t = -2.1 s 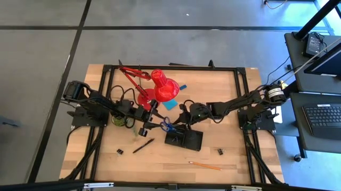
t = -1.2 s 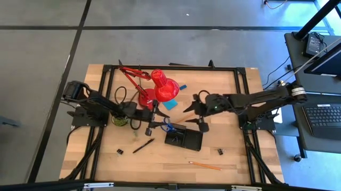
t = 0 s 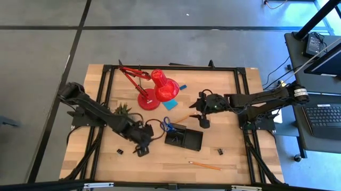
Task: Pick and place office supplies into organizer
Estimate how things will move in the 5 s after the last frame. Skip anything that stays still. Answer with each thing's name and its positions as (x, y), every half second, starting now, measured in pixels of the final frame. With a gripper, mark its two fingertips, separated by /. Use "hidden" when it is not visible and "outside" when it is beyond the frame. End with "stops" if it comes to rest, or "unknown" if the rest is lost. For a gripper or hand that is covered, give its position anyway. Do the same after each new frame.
black pen: (143, 146) (143, 146) (143, 146) (143, 146) (142, 146) (140, 146) (143, 145) (155, 139) (167, 133) (174, 129) (174, 129)
robot's left gripper: (148, 140)/(149, 144) (142, 147)/(144, 151) (139, 147)/(140, 150) (138, 147)/(139, 148) (140, 145)/(140, 146) (139, 147)/(139, 147) (141, 153)/(141, 153) (163, 142)/(163, 143) (176, 127)/(175, 128) stops
robot's right gripper: (189, 116)/(189, 108) (189, 116)/(189, 107) (189, 116)/(189, 107) (189, 116)/(189, 107) (189, 116)/(189, 107) (189, 116)/(188, 107) (189, 116)/(188, 107) (186, 116)/(186, 108) (186, 128)/(183, 118) (185, 128)/(181, 118) (182, 135)/(178, 126)

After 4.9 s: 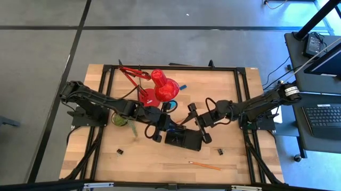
robot's left gripper: (177, 125)/(177, 126) (177, 125)/(177, 126) (177, 126)/(177, 127) (170, 125)/(169, 130) (149, 123)/(149, 128) stops
robot's right gripper: (184, 135)/(180, 125) (180, 134)/(177, 128) (179, 131)/(178, 130) (178, 131)/(177, 129) (176, 124)/(175, 123) (173, 127)/(173, 125) (173, 129)/(172, 128) (173, 130)/(172, 127) (176, 130)/(174, 124) (190, 125)/(188, 119) (195, 115)/(194, 110)

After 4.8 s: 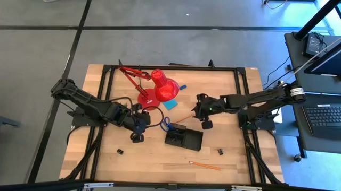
robot's right gripper: (192, 117)/(191, 111) (196, 114)/(195, 110) (195, 115)/(195, 111) (197, 116)/(196, 112) (198, 116)/(197, 113) (198, 115)/(198, 114) (201, 115)/(200, 114) (201, 116)/(201, 115) (202, 116)/(202, 115) stops

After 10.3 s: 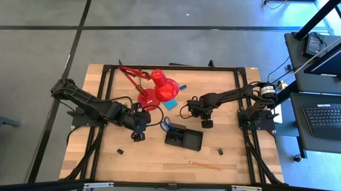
orange pencil: (188, 116) (188, 116) (189, 114) (193, 112) (201, 108) (200, 112) (196, 117) (191, 121) (189, 123) stops
robot's right gripper: (204, 118)/(204, 116) (204, 117)/(204, 116) (204, 113)/(204, 113) (208, 112)/(208, 112) (211, 107)/(211, 107) (212, 105)/(212, 105) (215, 108)/(215, 107) (206, 122)/(207, 118) (206, 119)/(208, 113) stops

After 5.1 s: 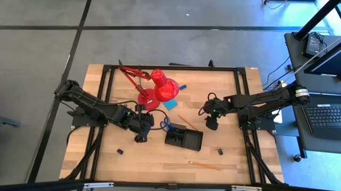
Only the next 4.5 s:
black pen: (174, 131) (174, 131) (174, 131) (174, 131) (174, 131) (174, 131) (174, 131) (172, 131) (165, 131) (159, 131)
black desk organizer: (184, 138) (184, 138) (184, 138) (184, 138) (184, 138) (184, 138) (184, 138) (182, 138) (175, 137) (169, 135)
blue-handled scissors: (168, 126) (168, 126) (168, 126) (168, 126) (168, 126) (168, 126) (168, 126) (167, 126) (160, 126) (153, 126)
robot's right gripper: (204, 120)/(206, 113) (203, 124)/(204, 118) (205, 129)/(206, 124) (203, 135)/(204, 129) (206, 137)/(207, 132) (204, 135)/(205, 129) (204, 136)/(205, 131) (202, 137)/(202, 131) (192, 135)/(193, 129) (185, 132)/(185, 127)

